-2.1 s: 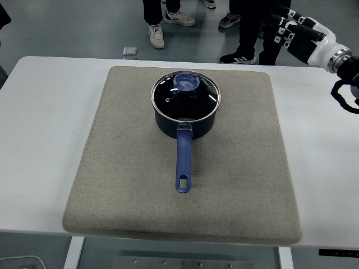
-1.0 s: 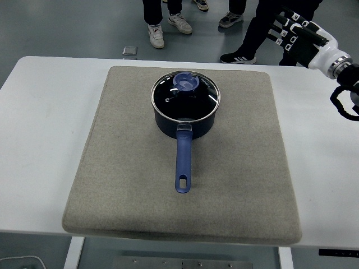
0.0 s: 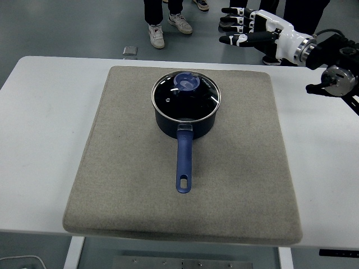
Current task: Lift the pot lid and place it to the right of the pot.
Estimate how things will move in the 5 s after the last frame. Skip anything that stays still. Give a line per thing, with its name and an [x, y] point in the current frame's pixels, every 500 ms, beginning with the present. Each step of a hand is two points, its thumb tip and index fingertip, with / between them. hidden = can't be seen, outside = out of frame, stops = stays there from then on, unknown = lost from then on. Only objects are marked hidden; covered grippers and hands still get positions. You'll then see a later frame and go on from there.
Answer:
white and black robot hand: [220, 39]/[222, 10] [197, 67]/[190, 31] [195, 77]/[178, 43] [204, 84]/[177, 53] [201, 95]/[172, 69] [199, 94]/[169, 71] [194, 94]/[164, 75] [196, 94]/[169, 76] [196, 94]/[172, 77] stops

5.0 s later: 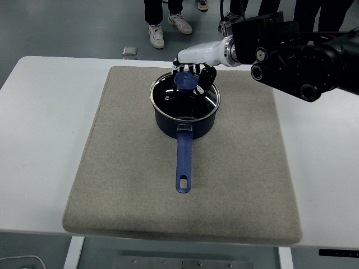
glass pot lid with blue knob: [185, 95] [186, 92] [202, 80] [236, 73] [258, 80] [256, 94] [253, 104] [251, 106] stops
white and black robot hand: [196, 92]/[173, 75] [197, 89]/[174, 71] [212, 77]/[191, 61] [243, 71]/[226, 53] [265, 78]/[250, 61] [262, 94]/[249, 76] [260, 105]/[244, 84] [250, 108]/[233, 79] [231, 86]/[224, 55] [225, 48]/[226, 22] [226, 33]/[230, 17]

